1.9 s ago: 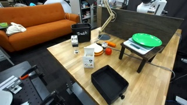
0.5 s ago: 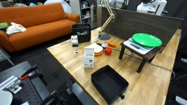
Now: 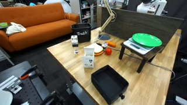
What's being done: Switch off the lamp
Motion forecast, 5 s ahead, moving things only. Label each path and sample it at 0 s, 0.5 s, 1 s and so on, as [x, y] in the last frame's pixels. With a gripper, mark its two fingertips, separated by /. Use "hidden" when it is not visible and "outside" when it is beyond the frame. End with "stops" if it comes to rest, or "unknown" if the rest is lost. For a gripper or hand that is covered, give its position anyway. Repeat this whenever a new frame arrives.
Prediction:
gripper: outside [96, 1]/[81, 2] [97, 1]/[82, 2] [95, 7]/[81, 8] [98, 13]/[85, 13] [99, 14]/[87, 14] [98, 15]/[86, 15] [100, 20]/[89, 20] [101, 20]/[90, 20] [101, 22]/[91, 21] [103, 29]/[94, 28]

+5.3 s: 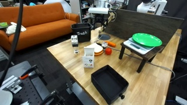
gripper: [104, 31]/[95, 30] [101, 33]/[97, 33] [100, 36]/[100, 36] [101, 37]/[101, 37] [101, 38]/[101, 38] [101, 38]/[101, 38] [100, 41]/[100, 41] [99, 42]/[99, 42] [98, 43]/[98, 43] stops

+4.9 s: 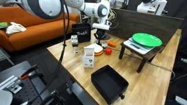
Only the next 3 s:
gripper: [99, 44]/[99, 44] [100, 41]/[100, 41] [102, 36]/[102, 36] [103, 36]/[103, 36] [104, 39]/[104, 39] [102, 38]/[102, 38] [92, 37]/[92, 37]

